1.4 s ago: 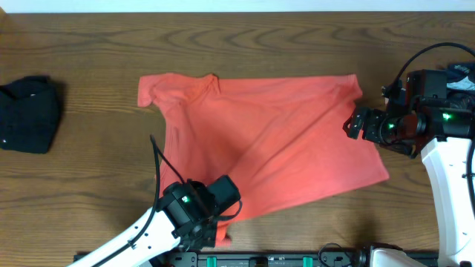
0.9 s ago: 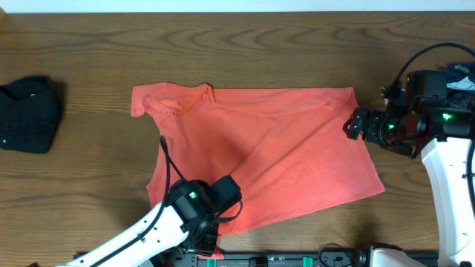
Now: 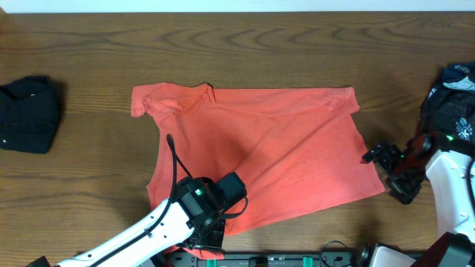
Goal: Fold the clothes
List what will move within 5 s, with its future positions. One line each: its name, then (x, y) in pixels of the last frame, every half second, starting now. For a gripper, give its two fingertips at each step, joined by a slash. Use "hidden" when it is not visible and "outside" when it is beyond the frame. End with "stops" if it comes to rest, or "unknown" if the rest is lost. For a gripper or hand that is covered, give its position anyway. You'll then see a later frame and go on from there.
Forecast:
red t-shirt: (254, 156) (254, 156) (254, 156) (257, 156) (263, 154) (269, 153) (272, 154) (276, 155) stops
robot's left gripper: (194, 241)/(212, 244) (206, 232)/(222, 236) (212, 228)/(226, 231) (211, 233)/(226, 236) (210, 236)/(224, 239) (213, 235)/(227, 238) (210, 233)/(228, 236) (187, 236)/(213, 230) (189, 251)/(211, 237) (207, 244)/(214, 235) (206, 242)/(220, 220)
robot's right gripper: (364, 163)/(389, 192) (361, 174)/(382, 200) (359, 173)/(382, 201) (362, 170)/(380, 195) (373, 177)/(373, 177) (415, 172)/(415, 172) (424, 174)/(424, 174) (423, 172)/(423, 172) (422, 170)/(422, 170) stops

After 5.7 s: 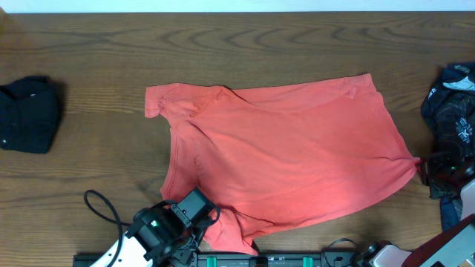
red t-shirt: (278, 156) (278, 156) (278, 156) (278, 155) (279, 152) (277, 145) (275, 140) (275, 136) (263, 130) (260, 130) (259, 128)
robot's left gripper: (191, 249)/(204, 224) (192, 239)/(200, 219) (205, 226)/(206, 225) (208, 210)/(209, 210) (189, 206)/(189, 205) (172, 176)/(173, 176) (169, 171)/(169, 171) (167, 160)/(167, 160) (157, 154)/(157, 153) (161, 144)/(162, 143) (151, 144)/(151, 144)
robot's right gripper: (419, 166)/(419, 166) (418, 165)/(418, 165) (418, 165)/(418, 165) (418, 165)/(418, 165) (415, 168)/(415, 168) (411, 174)/(411, 174) (414, 157)/(414, 157) (420, 152)/(420, 152) (411, 129)/(411, 129) (389, 119)/(389, 119) (395, 119)/(395, 119)

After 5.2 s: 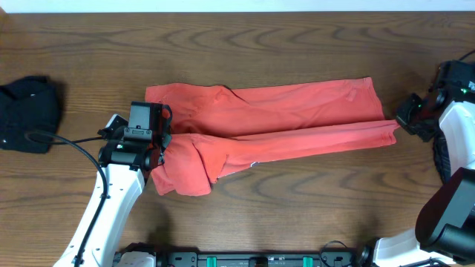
robot's left gripper: (150, 144)/(151, 144) (150, 144)/(151, 143) (152, 143)/(153, 142) (150, 155)/(162, 140) (146, 137)/(158, 125) (153, 136)/(166, 125) (149, 130)/(163, 119) stops
robot's right gripper: (401, 122)/(401, 122) (401, 116)/(401, 116) (388, 114)/(388, 114) (375, 105)/(391, 121) (384, 75)/(405, 89) (352, 85)/(376, 93) (350, 82)/(365, 86) (350, 94)/(360, 97) (350, 92)/(360, 95) (345, 94)/(349, 95) (347, 97)/(347, 97)

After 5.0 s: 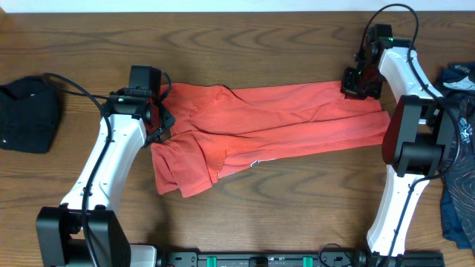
robot's left gripper: (148, 133)/(161, 123) (148, 135)/(161, 125) (150, 134)/(159, 127) (148, 135)/(160, 126) (159, 123)/(173, 112) (181, 108)/(192, 97) (201, 119)/(213, 109) (201, 115)/(207, 110) (187, 125)/(200, 112) (193, 115)/(194, 114) (190, 91)/(191, 91)
robot's right gripper: (347, 97)/(347, 97) (353, 89)/(353, 89) (353, 89)/(353, 89) (381, 70)/(381, 70) (381, 73)/(381, 73) (381, 74)/(381, 74) (381, 75)/(381, 75) (382, 76)/(382, 76) stops

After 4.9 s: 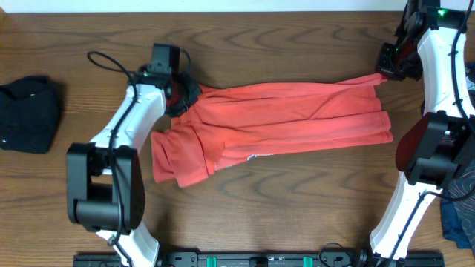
red t-shirt: (261, 122) (261, 118) (261, 119) (261, 119) (261, 119) (261, 119) (262, 118) (266, 114) (265, 117) (259, 123) (256, 128)
robot's left gripper: (192, 97)/(193, 96) (188, 92)/(188, 92) (187, 92)/(188, 92) (183, 89)/(193, 82) (198, 91)/(208, 85) (205, 88)/(206, 87) (195, 89)/(196, 89) (173, 77)/(174, 76) (166, 101)/(166, 100) (165, 127)/(165, 127) (165, 148)/(166, 148)
robot's right gripper: (385, 77)/(385, 77) (386, 77)/(386, 77) (386, 77)/(386, 77) (386, 77)/(386, 77) (386, 77)/(386, 77) (386, 77)/(386, 77) (392, 71)/(392, 71) (404, 65)/(404, 65) (403, 75)/(403, 75) (399, 89)/(399, 89) (383, 113)/(383, 113)

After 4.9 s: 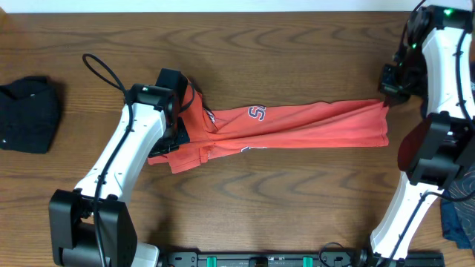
red t-shirt: (255, 128) (257, 129) (258, 127) (265, 123) (260, 125) stops
robot's left gripper: (165, 149)/(166, 148) (165, 148)/(166, 148) (165, 147)/(166, 147) (166, 146)/(167, 146) (166, 147)/(166, 146) (167, 147)/(168, 146) (166, 147)/(167, 146) (166, 147)/(167, 146) (162, 143)/(172, 140) (160, 135)/(188, 123) (157, 141)/(190, 126)
robot's right gripper: (386, 107)/(386, 107) (375, 135)/(375, 135) (378, 109)/(378, 109) (386, 63)/(386, 63) (374, 100)/(374, 100) (395, 112)/(395, 112) (375, 108)/(375, 108) (364, 106)/(382, 113) (372, 79)/(397, 88) (369, 80)/(403, 92) (359, 103)/(385, 117)

